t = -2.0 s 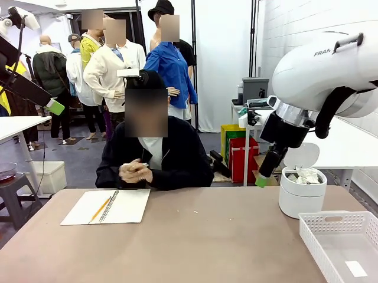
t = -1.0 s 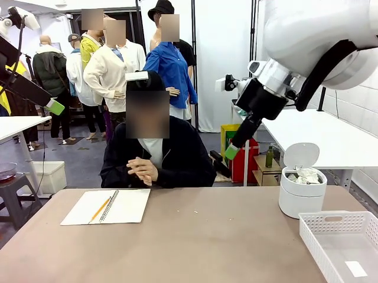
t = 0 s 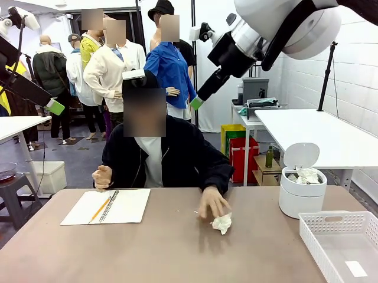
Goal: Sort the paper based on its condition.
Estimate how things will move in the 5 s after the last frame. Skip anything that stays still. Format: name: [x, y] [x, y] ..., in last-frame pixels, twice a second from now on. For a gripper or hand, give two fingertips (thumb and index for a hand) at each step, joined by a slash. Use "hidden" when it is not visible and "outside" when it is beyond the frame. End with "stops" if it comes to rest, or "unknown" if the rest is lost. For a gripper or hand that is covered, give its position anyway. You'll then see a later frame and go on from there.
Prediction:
orange pencil: [100, 210] [100, 210] [100, 210] [100, 210] [98, 198] [108, 167] [112, 176] [116, 185] [119, 194] stops
hand on the left: [107, 169]/[104, 175] [97, 189]/[100, 197] [94, 193]/[99, 201] [96, 195]/[98, 203] [101, 196]/[94, 203] [110, 163]/[117, 172] [116, 175]/[121, 182] [121, 186]/[124, 193] [126, 197]/[128, 204] stops
hand on the right: [203, 216]/[217, 217] [161, 201]/[162, 208] [152, 197]/[150, 205] [148, 195]/[144, 202] [139, 195]/[132, 201] [136, 193]/[129, 199] [137, 194]/[130, 200] [138, 195]/[132, 202] stops
robot's right gripper: [205, 97]/[193, 108] [205, 92]/[193, 101] [204, 92]/[192, 102] [205, 92]/[192, 102] [205, 92]/[192, 102] [205, 119]/[196, 129] [210, 159]/[205, 172] [225, 189]/[214, 207] [242, 194]/[226, 212] [241, 193]/[225, 211] [228, 207]/[211, 223]

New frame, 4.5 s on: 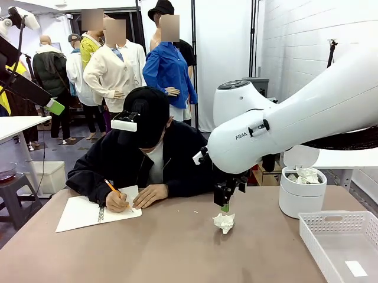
crumpled white paper: [224, 223] [224, 223] [224, 222] [225, 221] [225, 221] [225, 220] [227, 220] [238, 208] [254, 182] [267, 167] [275, 156]
robot's right gripper: [241, 193]/[225, 211] [228, 207]/[211, 223] [228, 214]/[211, 230] [228, 219]/[212, 234] [228, 218]/[212, 233] [228, 218]/[212, 233] [225, 223]/[217, 231] [234, 213]/[229, 217] [251, 183]/[246, 186] [267, 172]/[261, 174] [272, 158]/[265, 159]

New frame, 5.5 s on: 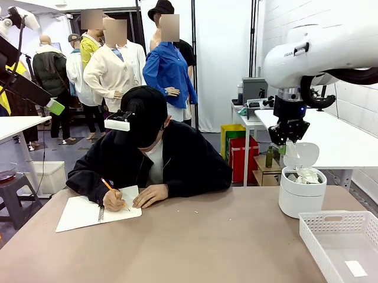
crumpled white paper: [291, 150] [296, 159] [299, 164] [302, 167] [305, 171] [306, 173] [306, 173] [306, 168] [305, 169] [309, 168] [313, 166]
robot's right gripper: [288, 154]/[282, 155] [291, 165]/[285, 165] [294, 166]/[288, 167] [299, 168]/[293, 169] [301, 173]/[295, 175] [302, 175]/[296, 177] [302, 175]/[296, 176] [308, 171]/[291, 176] [308, 172]/[286, 177] [300, 170]/[279, 176] [300, 172]/[280, 179]

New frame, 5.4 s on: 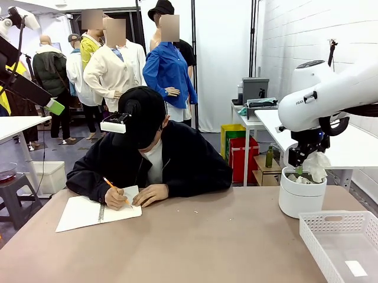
crumpled white paper: [317, 164] [309, 165] [302, 176] stops
orange pencil: [118, 193] [119, 193] [118, 193] [116, 193] [116, 193] [115, 193] [115, 193] [114, 193] [114, 193] [112, 192] [106, 190]
hand on the left: [122, 192]/[126, 199] [123, 192]/[127, 199] [122, 192]/[126, 199] [120, 192]/[125, 199] [120, 192]/[124, 200] [119, 192]/[123, 200] [119, 192]/[122, 200] [118, 192]/[122, 200] [119, 192]/[122, 200] [117, 191]/[120, 199] [111, 188]/[112, 196]
robot's right gripper: [319, 163]/[299, 173] [308, 164]/[287, 173] [293, 166]/[273, 173] [293, 160]/[274, 165] [297, 151]/[278, 153] [298, 153]/[278, 155] [298, 153]/[278, 155] [298, 153]/[278, 155] [290, 132]/[271, 129] [253, 105]/[237, 98] [229, 92]/[214, 88]

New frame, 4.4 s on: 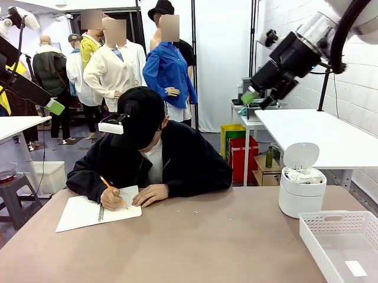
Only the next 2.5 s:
orange pencil: [113, 192] [107, 190] [102, 187] [102, 186] [110, 188] [118, 190]
hand on the left: [118, 192]/[121, 199] [112, 189]/[113, 197] [106, 186]/[107, 193] [106, 185]/[107, 192] [114, 187]/[116, 194] [121, 189]/[125, 196]
robot's right gripper: [261, 109]/[245, 103] [232, 92]/[217, 87] [224, 101]/[211, 101] [226, 102]/[213, 105] stops

